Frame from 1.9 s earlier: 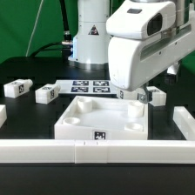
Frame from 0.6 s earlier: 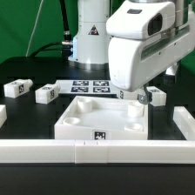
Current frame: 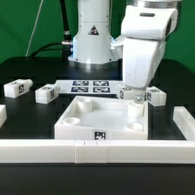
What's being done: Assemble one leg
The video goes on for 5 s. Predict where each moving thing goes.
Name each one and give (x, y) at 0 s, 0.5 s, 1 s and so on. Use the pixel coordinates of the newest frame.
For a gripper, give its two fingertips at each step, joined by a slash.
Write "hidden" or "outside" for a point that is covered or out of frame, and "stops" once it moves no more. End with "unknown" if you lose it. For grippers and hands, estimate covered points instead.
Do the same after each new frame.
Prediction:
white square tabletop: (105, 118) (105, 118) (105, 118) (105, 118) (105, 119) (103, 121) (105, 122) (128, 123) (140, 124) stops
gripper: (140, 101)/(146, 87) (139, 102)/(144, 89) (122, 106)/(125, 94) (115, 115)/(119, 102) (116, 114)/(119, 106) (118, 110)/(118, 109) (118, 110)/(118, 109) (136, 112)/(136, 111) (143, 112)/(143, 111) (143, 118)/(141, 106) (144, 119)/(141, 105)

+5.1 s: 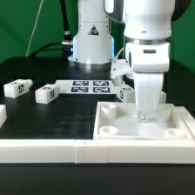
white table leg with tags: (154, 96) (154, 96) (154, 96) (154, 96) (154, 96) (154, 96) (154, 96) (154, 96) (155, 96) (156, 92) (157, 82)
gripper: (143, 118)/(141, 104) (148, 92)/(150, 82) (145, 92)/(155, 82) (146, 90)/(167, 84) (146, 89)/(167, 83) (152, 88)/(173, 82) (145, 90)/(166, 83) (146, 98)/(167, 91) (148, 97)/(160, 93) (150, 97)/(159, 94) (151, 86)/(160, 83)

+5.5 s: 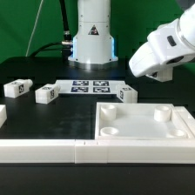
white table leg with tags: (159, 72) (157, 70) (154, 63) (149, 70) (161, 70) (177, 76) (171, 84) (185, 96) (189, 101) (183, 106) (185, 106)
gripper: (153, 74)/(163, 71) (151, 72)/(161, 70) (148, 65)/(158, 63) (138, 72)/(148, 71) (163, 72)/(174, 70) (169, 78)/(180, 76) (160, 83)/(172, 82) (182, 98)/(193, 95) (182, 103)/(193, 100) (172, 108)/(184, 106) (179, 107)/(191, 105)

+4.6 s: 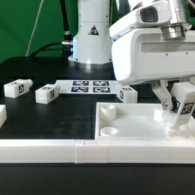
white square tabletop: (141, 125) (140, 125) (139, 124) (139, 123) (133, 122) stops
white table leg with tags: (181, 107) (186, 106) (183, 109) (181, 111) (171, 112) (172, 112) (173, 112) (173, 112) (173, 112) (173, 111) (174, 110)
gripper: (173, 108)/(185, 106) (179, 106)/(191, 104) (177, 110)/(188, 108) (172, 112)/(185, 110) (162, 114)/(176, 112) (153, 115)/(183, 111) (155, 109)/(185, 105) (159, 100)/(189, 96) (165, 104)/outside (159, 106)/(189, 94) (165, 104)/(183, 97)

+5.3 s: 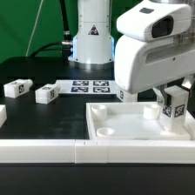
white square tabletop: (134, 124) (139, 123) (142, 124) stops
white table leg with tags: (174, 110) (178, 111) (179, 111) (179, 112) (183, 112) (186, 112) (186, 112) (181, 111) (180, 111) (181, 112) (181, 113)
gripper: (167, 103)/(181, 98) (168, 102)/(186, 100) (170, 101)/(187, 103) (175, 100)/(187, 104) (173, 99)/(191, 105) (167, 100)/outside (169, 106)/outside (173, 107)/(193, 103) (175, 107)/(191, 104) (171, 106)/(189, 107) (168, 105)/(182, 109)

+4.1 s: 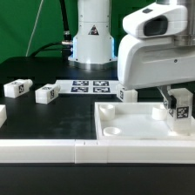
gripper: (174, 107)/(192, 105) (170, 106)/(188, 108) (169, 104)/(181, 109) (168, 102)/(185, 111) (161, 102)/outside (163, 106)/outside (165, 108)/outside (173, 107)/(191, 105) (172, 106)/(190, 107) (176, 104)/(189, 109) (181, 104)/(188, 110)

